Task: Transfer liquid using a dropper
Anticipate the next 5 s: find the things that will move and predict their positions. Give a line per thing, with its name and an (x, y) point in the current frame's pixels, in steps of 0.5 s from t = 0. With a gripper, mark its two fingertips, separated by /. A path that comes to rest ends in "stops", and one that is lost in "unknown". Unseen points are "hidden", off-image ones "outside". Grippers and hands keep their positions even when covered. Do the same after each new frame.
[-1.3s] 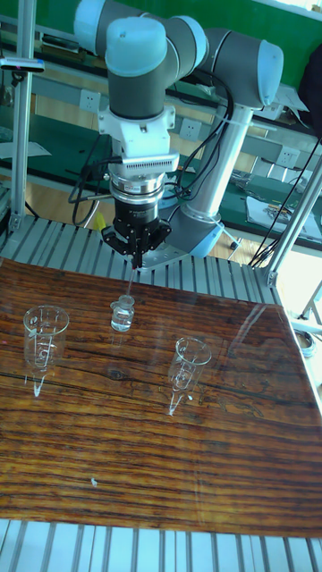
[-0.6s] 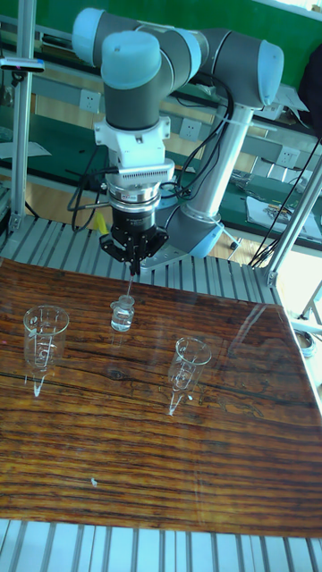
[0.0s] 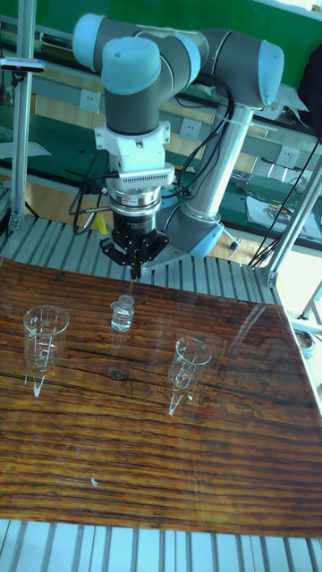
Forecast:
glass dropper with red bulb: (131, 288) (130, 289) (129, 290) (127, 292) (127, 293) (127, 295) (127, 299) (127, 303) stops
black two-finger gripper: (133, 278)/(139, 278) (132, 279)/(138, 279) (131, 280)/(136, 280) (129, 281)/(135, 281) (129, 282)/(135, 282) (128, 283)/(137, 282) (127, 284)/(143, 281) (126, 284)/(150, 280) (125, 290)/(147, 286) (125, 296)/(144, 293) (126, 296)/(144, 293)

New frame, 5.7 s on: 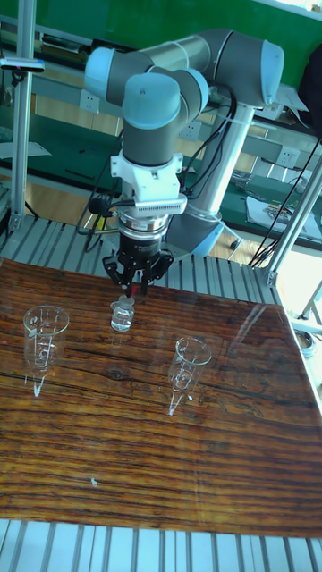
black two-finger gripper: (128, 297)/(144, 295) (128, 296)/(143, 294) (127, 296)/(143, 294) (127, 296)/(143, 294) (127, 296)/(142, 294) (127, 296)/(142, 295) (128, 297)/(142, 296) (128, 297)/(141, 296) (128, 296)/(140, 295) (128, 295)/(138, 294) (129, 295)/(137, 295)

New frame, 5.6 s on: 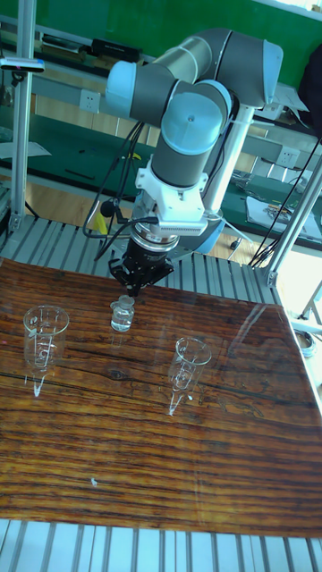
black two-finger gripper: (130, 296)/(135, 296) (131, 296)/(136, 295) (131, 295)/(139, 294) (128, 294)/(143, 292) (127, 292)/(144, 290) (125, 290)/(144, 287) (134, 298)/(153, 295) (144, 307)/(164, 305) (152, 317)/(172, 314) (148, 321)/(166, 318) (140, 316)/(154, 312)

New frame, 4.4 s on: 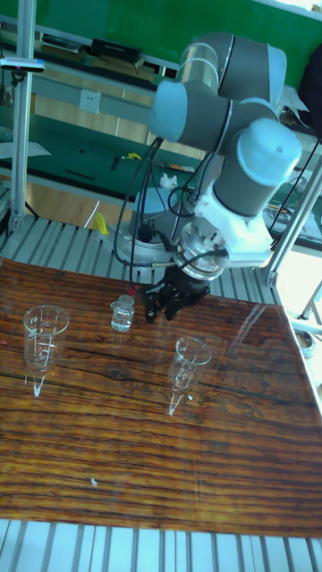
black two-finger gripper: (149, 322)/(168, 319) (142, 317)/(156, 314) (135, 312)/(146, 309) (134, 311)/(143, 306) (133, 310)/(140, 303) (136, 314)/(142, 304) (141, 319)/(146, 306) (139, 313)/(142, 298) (136, 309)/(138, 293) (134, 307)/(136, 293) (132, 307)/(135, 293)

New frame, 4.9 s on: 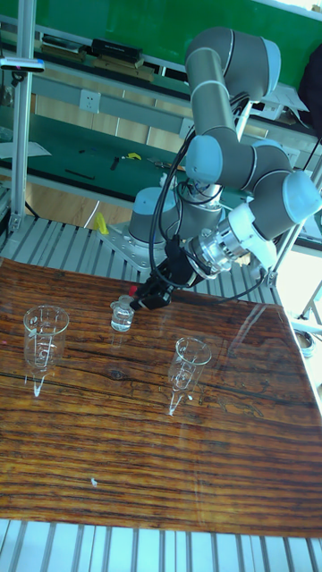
glass dropper with red bulb: (127, 304) (127, 304) (127, 304) (127, 304) (127, 304) (127, 304) (127, 303) (126, 302) (124, 300) stops
black two-finger gripper: (132, 307)/(135, 293) (131, 307)/(134, 294) (129, 307)/(133, 295) (128, 306)/(132, 296) (128, 305)/(131, 297) (128, 305)/(131, 297) (128, 304)/(130, 298) (127, 303)/(128, 298) (125, 301)/(127, 297) stops

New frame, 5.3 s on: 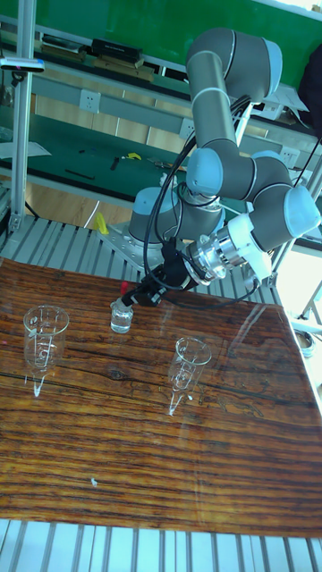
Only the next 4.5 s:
black two-finger gripper: (124, 302)/(125, 298) (124, 302)/(125, 298) (124, 302)/(125, 298) (125, 304)/(125, 299) (126, 307)/(127, 301) (126, 308)/(126, 301) (126, 309)/(126, 302) (125, 308)/(125, 302) (124, 307)/(125, 302) (123, 306)/(124, 301)

